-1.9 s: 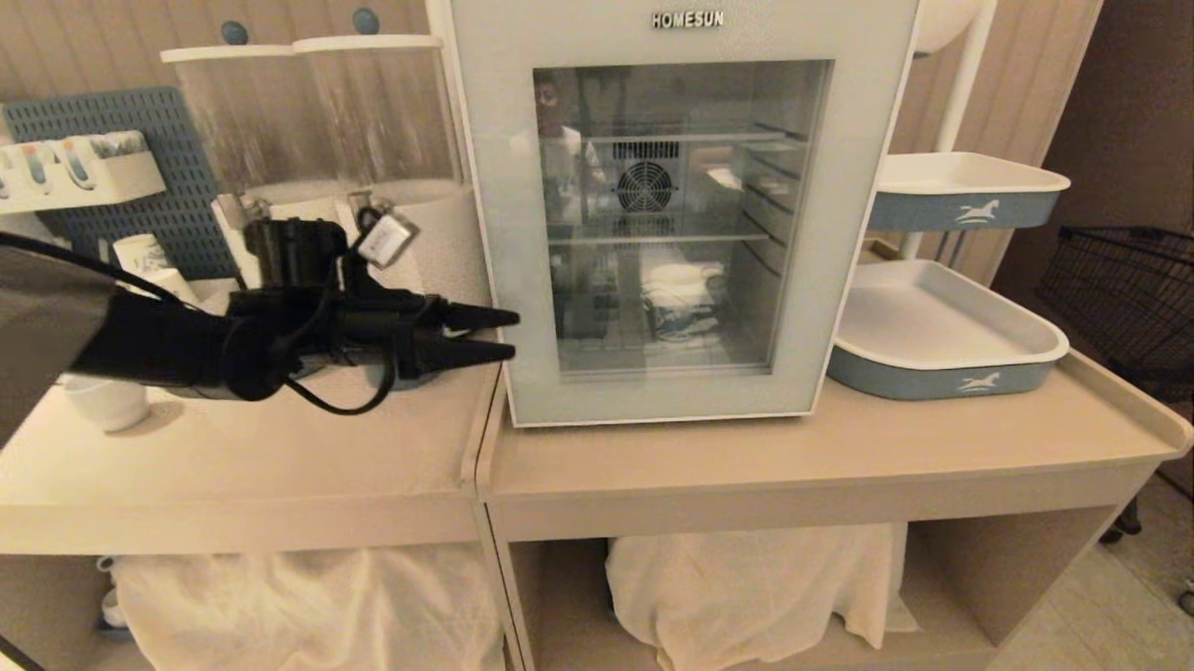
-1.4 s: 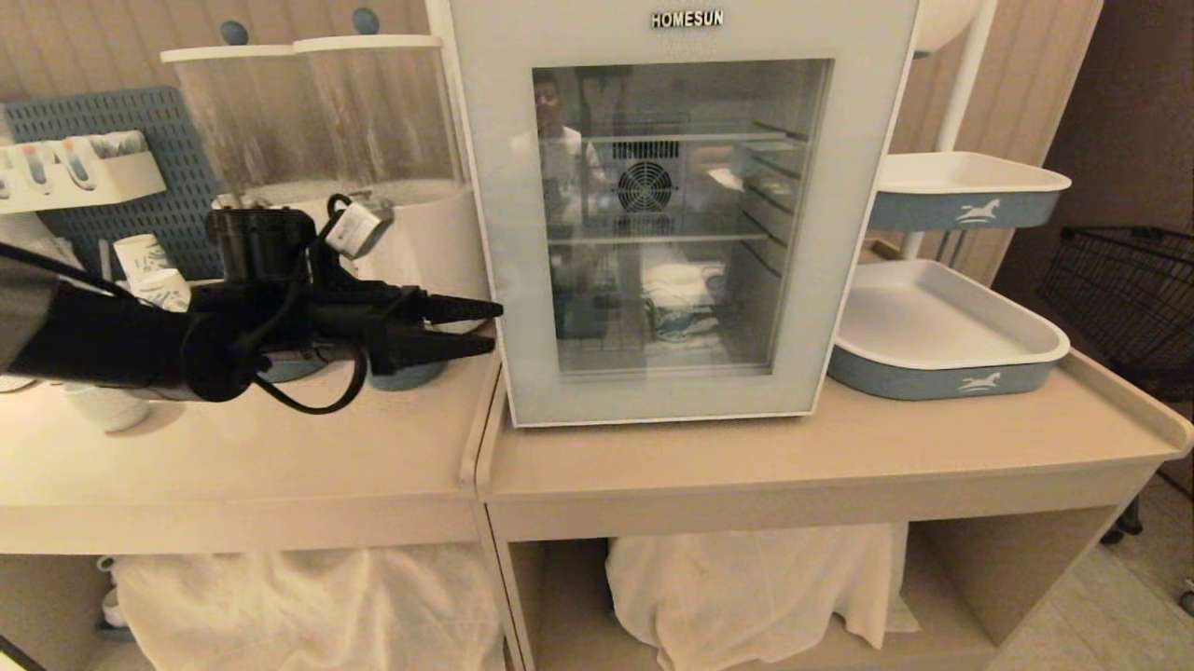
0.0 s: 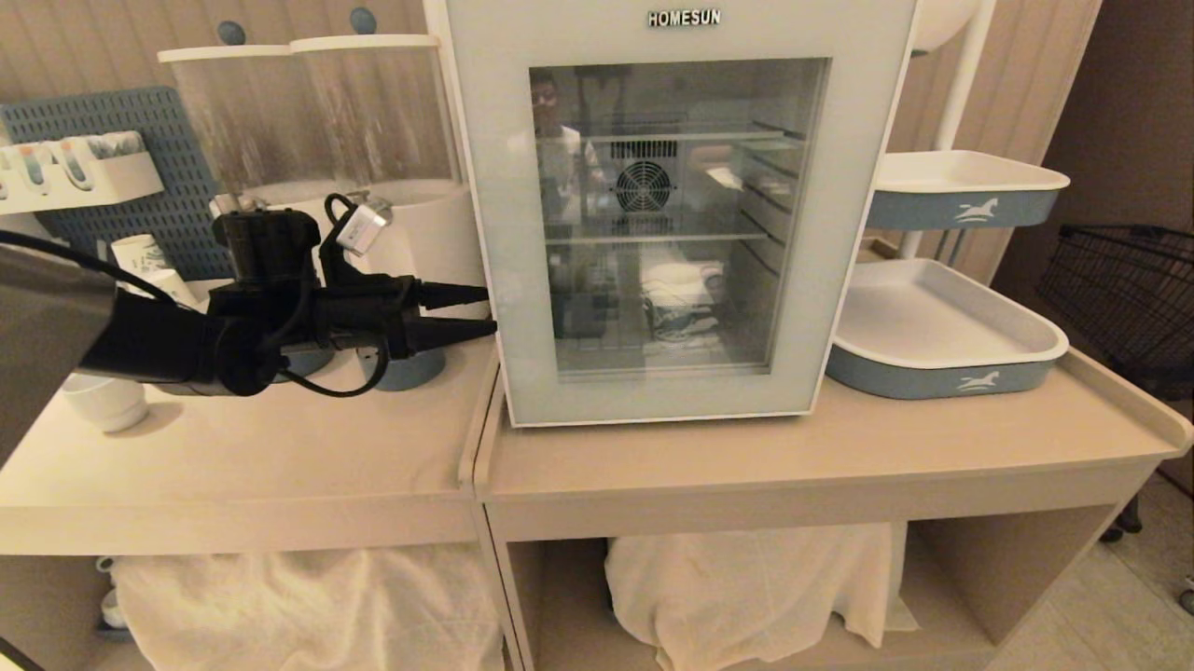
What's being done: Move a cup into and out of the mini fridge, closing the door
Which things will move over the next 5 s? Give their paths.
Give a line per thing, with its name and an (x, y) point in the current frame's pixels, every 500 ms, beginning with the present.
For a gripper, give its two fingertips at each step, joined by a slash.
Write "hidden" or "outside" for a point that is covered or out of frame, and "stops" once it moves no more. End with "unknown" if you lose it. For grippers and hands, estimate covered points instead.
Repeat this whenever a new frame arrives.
glass mini fridge door: (679, 205) (681, 207) (683, 209) (693, 224) (722, 265) (763, 291) (769, 298) (769, 298) (769, 298) (865, 305) (986, 315)
robot's left gripper: (488, 288)/(493, 322) (506, 288)/(507, 311) (513, 296)/(506, 322) (521, 307)/(506, 342) (573, 359)/(543, 460) (767, 451)/outside (670, 460)/(740, 652) (568, 379)/(613, 486) (650, 384)/(711, 474) (700, 418)/(771, 509) (819, 481)/outside

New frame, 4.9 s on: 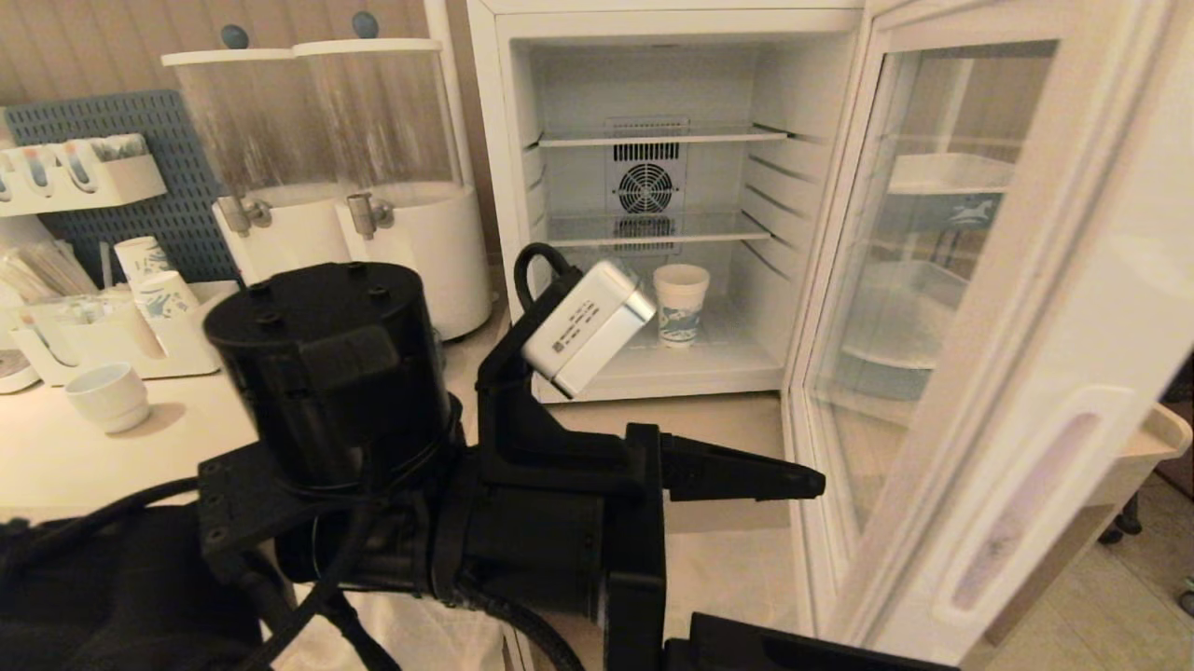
glass mini fridge door: (979, 313) (1012, 316) (1017, 309) (1017, 309) (1017, 309) (1017, 309) (1017, 309) (1008, 301) (1002, 292) (1022, 283) (1057, 270)
white paper cup with blue print: (681, 304) (681, 304) (681, 304) (681, 304) (681, 304) (681, 304) (681, 304) (677, 292) (674, 285) (711, 282) (774, 280)
robot's left gripper: (810, 474)/(947, 668) (687, 441)/(795, 568) (315, 433)/(419, 501) outside outside outside outside stops

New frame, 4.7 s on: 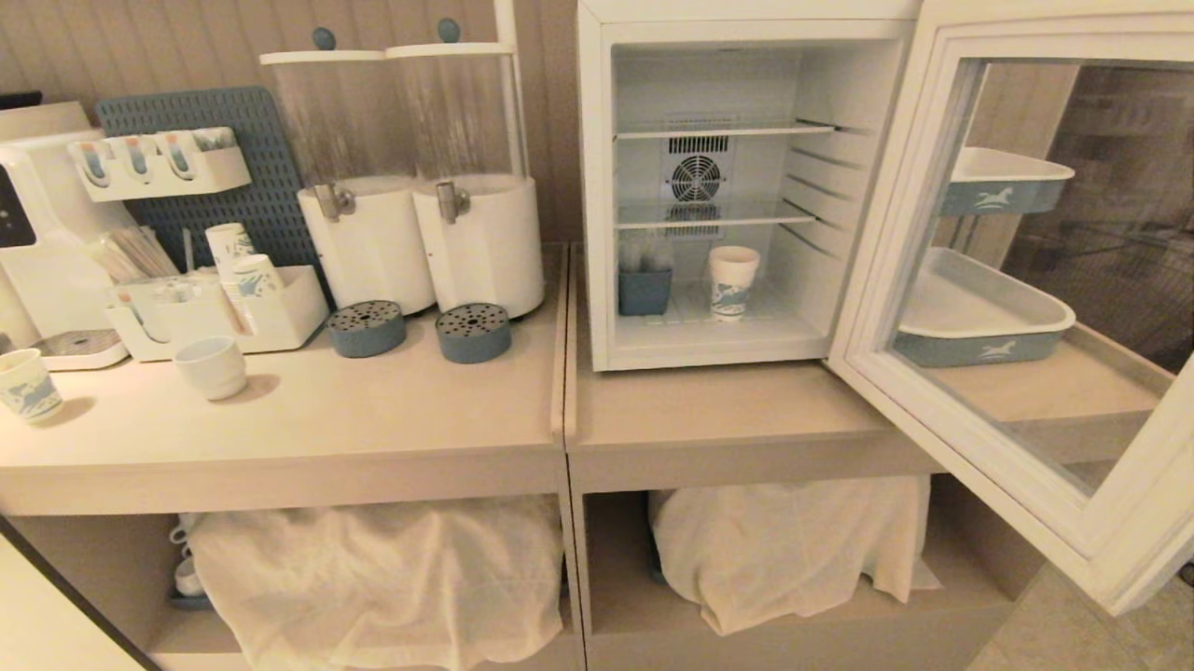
glass mini fridge door: (1034, 280) (1069, 266) (1087, 262) (1108, 268) (1132, 313) stops
white paper cup with blue print: (731, 281) (796, 280) (831, 285) (869, 300) (910, 322) stops
robot's right gripper: outside outside outside outside outside outside outside (1015, 317)/(1017, 317) (923, 334)/(928, 334) (877, 349)/(928, 347) (864, 344)/(932, 341)

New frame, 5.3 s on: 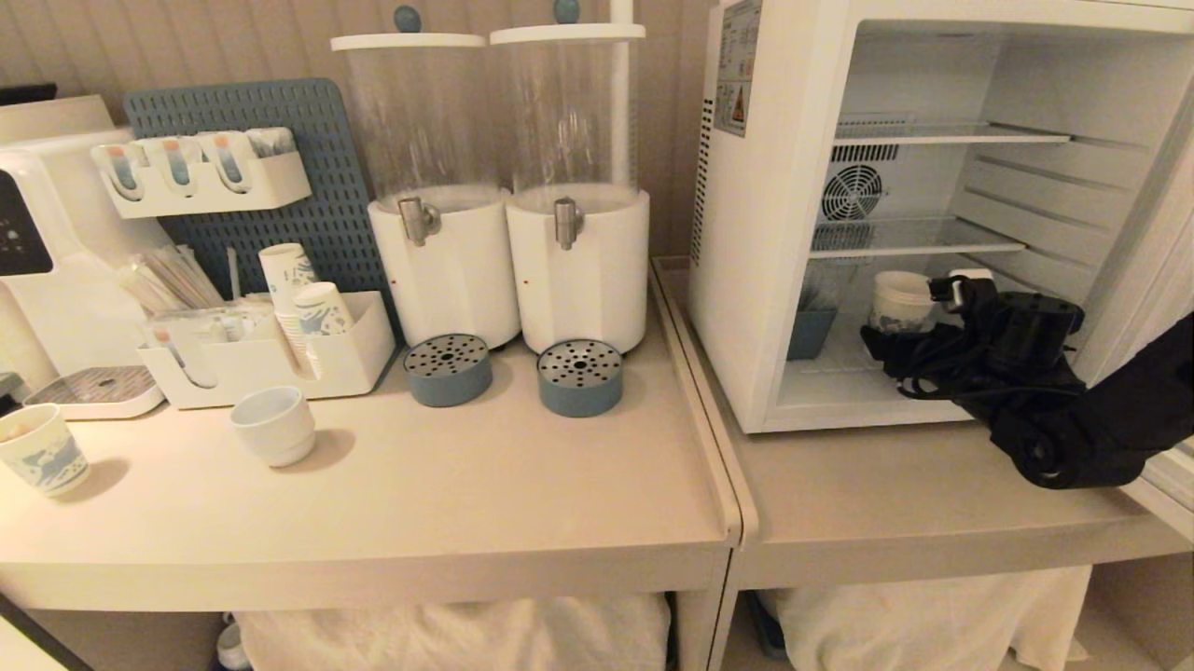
glass mini fridge door: (1132, 313) (1132, 313) (1132, 313) (1132, 313) (1132, 313) (1132, 313) (1132, 313) (1133, 313) (1147, 343) (1170, 399) hidden
white paper cup with blue print: (901, 315) (900, 314) (909, 314) (953, 319) (1051, 341) (1179, 382) hidden hidden hidden hidden hidden
robot's right gripper: (859, 328)/(932, 324) (849, 315)/(923, 311) (862, 315)/(904, 313) (882, 324)/(921, 323) (963, 319)/(1006, 316) outside outside outside stops

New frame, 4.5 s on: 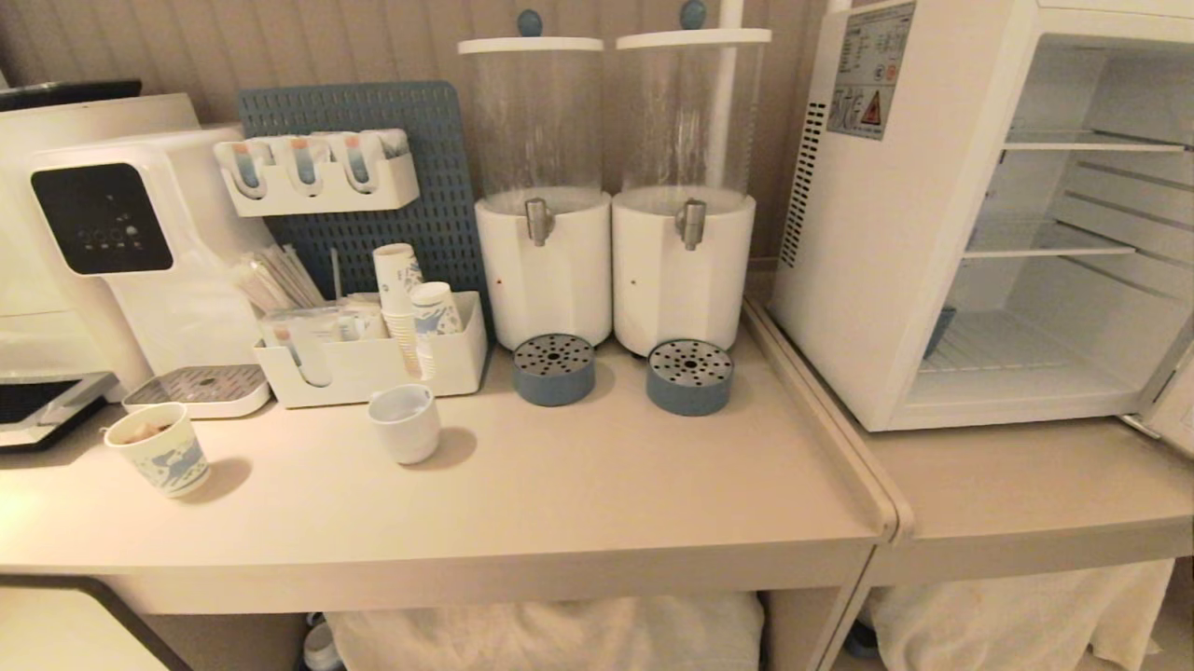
white paper cup with blue print: hidden hidden hidden hidden hidden hidden (1118, 335) (936, 376) (860, 402) (846, 405) (847, 401)
robot's right gripper: outside outside outside outside outside outside (1023, 341)/(1061, 341) (868, 385)/(903, 371) (801, 418)/(832, 403) (801, 420)/(833, 408) (798, 434)/(847, 417)

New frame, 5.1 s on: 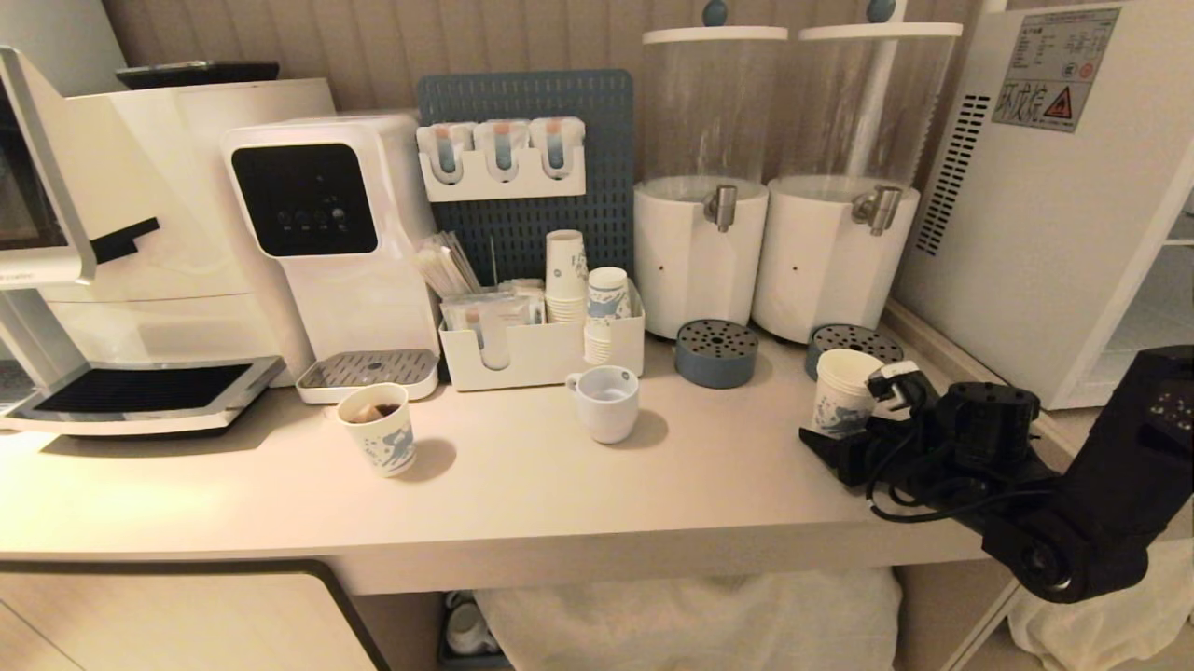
glass mini fridge door: hidden hidden hidden hidden hidden hidden hidden hidden hidden (1170, 380) (1151, 345)
white paper cup with blue print: (847, 401) (847, 406) (847, 406) (847, 406) (847, 406) (847, 406) (846, 405) (840, 403) (769, 404) (683, 406) (597, 408)
robot's right gripper: (799, 431)/(850, 415) (844, 397)/(901, 378) (1067, 410)/(1069, 409) outside outside outside outside outside stops

